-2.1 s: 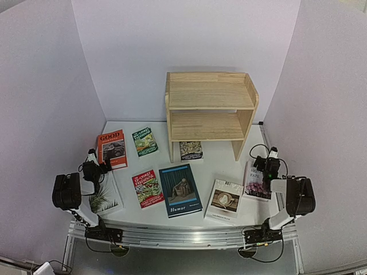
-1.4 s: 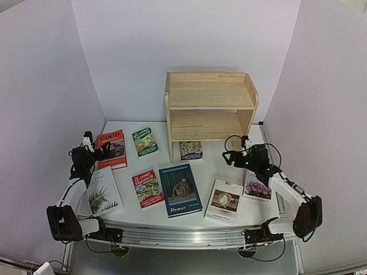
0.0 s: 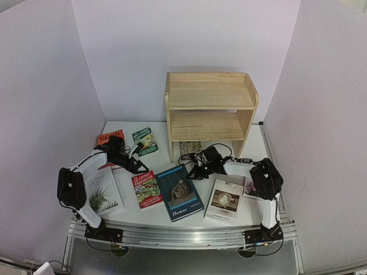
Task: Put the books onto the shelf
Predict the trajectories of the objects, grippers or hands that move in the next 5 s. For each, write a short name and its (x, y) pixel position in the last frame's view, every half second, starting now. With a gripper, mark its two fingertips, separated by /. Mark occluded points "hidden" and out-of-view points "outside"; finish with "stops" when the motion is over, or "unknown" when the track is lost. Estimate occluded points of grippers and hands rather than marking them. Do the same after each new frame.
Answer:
dark teal Humor book: (179, 192) (177, 184) (174, 179) (170, 173) (158, 168) (140, 160) (141, 164) (145, 162) (156, 148) (194, 112) (232, 77)
left gripper: (149, 170)/(147, 172) (155, 164)/(154, 169) (156, 168)/(154, 163) (156, 162)/(154, 163) (145, 159)/(144, 161) (131, 156)/(129, 158) (131, 155)/(128, 158) (121, 146)/(120, 152) (77, 127)/(95, 126) (83, 137)/(99, 135) (89, 146)/(104, 144)
right gripper: (186, 178)/(190, 179) (183, 168)/(186, 170) (181, 164)/(183, 166) (178, 158)/(181, 161) (167, 156)/(171, 164) (141, 165)/(138, 176) (140, 163)/(140, 174) (143, 161)/(143, 167) (153, 144)/(158, 144) (191, 110)/(197, 110) (230, 77)/(237, 76)

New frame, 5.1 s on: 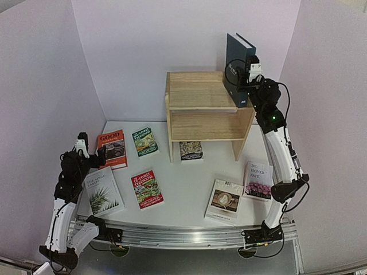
dark teal Humor book: (239, 70) (251, 69) stops
white book with palm leaf cover: (104, 191) (104, 191) (104, 191) (104, 191) (104, 191) (104, 191) (104, 191) (105, 194) (106, 196) (111, 197) (120, 196)
left gripper: (91, 148)/(105, 146) (91, 149)/(105, 147) (91, 149)/(106, 147) (94, 150)/(108, 148) (105, 157)/(117, 157) (108, 162)/(113, 166) (104, 167)/(103, 175) (106, 170)/(104, 178) (107, 173)/(106, 180) (108, 173)/(107, 176) (110, 171)/(109, 174)
right gripper: (237, 70)/(245, 69) (249, 71)/(257, 71) (249, 72)/(258, 72) (246, 72)/(260, 73) (246, 74)/(263, 76) (242, 91)/(259, 90) (229, 121)/(245, 115) (201, 141)/(215, 133) (176, 158)/(189, 148) (160, 170)/(172, 161) (138, 177)/(149, 173)

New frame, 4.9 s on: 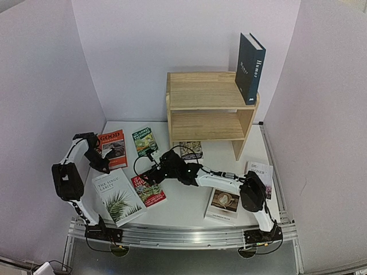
white book with palm leaf cover: (119, 197) (128, 190) (133, 189) (137, 188) (137, 186) (139, 183) (145, 163) (165, 115) (197, 95) (229, 74) (239, 69)
red Treehouse paperback: (149, 188) (155, 182) (155, 178) (155, 174) (154, 172) stops
left gripper: (110, 171)/(108, 174) (113, 168)/(112, 171) (114, 170)/(113, 172) (115, 172)/(114, 174) (115, 172)/(114, 174) (114, 162)/(109, 167) (107, 138)/(99, 149) (98, 137)/(102, 143) (99, 139)/(103, 145) stops
right gripper: (139, 176)/(153, 169) (130, 187)/(127, 202) (132, 183)/(131, 198) (134, 179)/(134, 194) (135, 182)/(136, 192) (137, 181)/(138, 187) (144, 162)/(148, 163) (163, 117)/(173, 113) (194, 97)/(204, 95) (225, 77)/(234, 76) (233, 73)/(244, 73)

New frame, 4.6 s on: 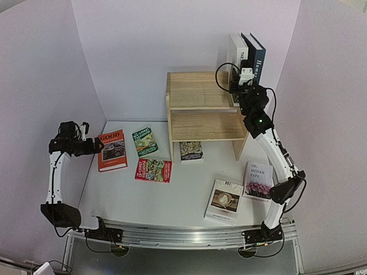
left gripper: (101, 141)/(104, 147) (101, 141)/(104, 147) (101, 141)/(104, 147) (101, 141)/(104, 147) (102, 141)/(105, 147) (102, 142)/(105, 148) (102, 142)/(105, 148) (102, 142)/(105, 148) (103, 144)/(106, 149) (111, 152)/(110, 163) (116, 158)/(114, 170)
right gripper: (233, 71)/(242, 71) (233, 74)/(244, 74) (237, 76)/(251, 77) (238, 79)/(252, 79) (238, 79)/(250, 79) (237, 79)/(249, 79) (238, 82)/(251, 82) (238, 83)/(256, 85) (237, 86)/(260, 88) (235, 92)/(263, 98) (222, 107)/(245, 105)

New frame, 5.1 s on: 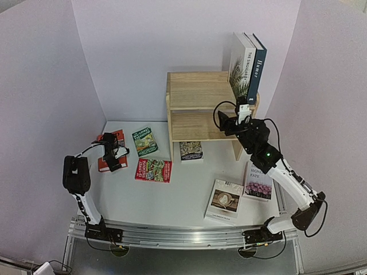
orange Good Morning book: (112, 151) (112, 150) (112, 151) (114, 169) (118, 178) (120, 179) (121, 181) (123, 181) (125, 180) (136, 178) (144, 178)
left gripper: (116, 160)/(115, 171) (116, 160)/(114, 170) (115, 160)/(113, 169) (114, 175)/(113, 181) (117, 190)/(116, 197) (119, 193)/(118, 200) (119, 195)/(118, 202) (121, 195)/(121, 202) (125, 190)/(131, 202) (119, 166)/(129, 174) (125, 170)/(130, 177)
right gripper: (218, 111)/(239, 107) (200, 124)/(216, 119) (178, 139)/(193, 131) (143, 154)/(152, 152) (137, 171)/(145, 180) (134, 173)/(140, 185) (137, 173)/(144, 186) (131, 171)/(138, 184) (132, 176)/(135, 179) (143, 173)/(146, 175) (151, 174)/(156, 177)

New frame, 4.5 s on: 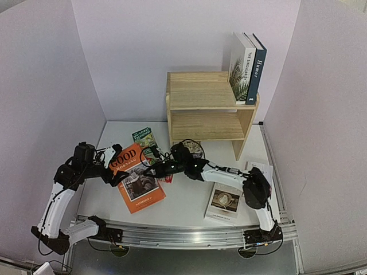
orange Good Morning book: (136, 178) (144, 178) (151, 177) (148, 175) (140, 171) (132, 167) (133, 168) (137, 163) (143, 137) (189, 79) (221, 69)
left gripper: (119, 166)/(129, 174) (125, 170)/(130, 177) (130, 175)/(131, 179) (129, 174)/(127, 177) (124, 171)/(122, 173) (118, 167)/(116, 170) (119, 166)/(115, 170) (112, 158)/(106, 169) (77, 138)/(91, 141) (77, 138)/(94, 139) (80, 141)/(96, 142)
right gripper: (143, 173)/(146, 175) (151, 174)/(156, 177) (159, 174)/(167, 179) (154, 175)/(161, 180) (144, 174)/(148, 182) (133, 174)/(134, 183) (129, 167)/(131, 178) (130, 165)/(133, 169) (145, 133)/(152, 133) (192, 82)/(202, 81) (222, 70)/(231, 70)

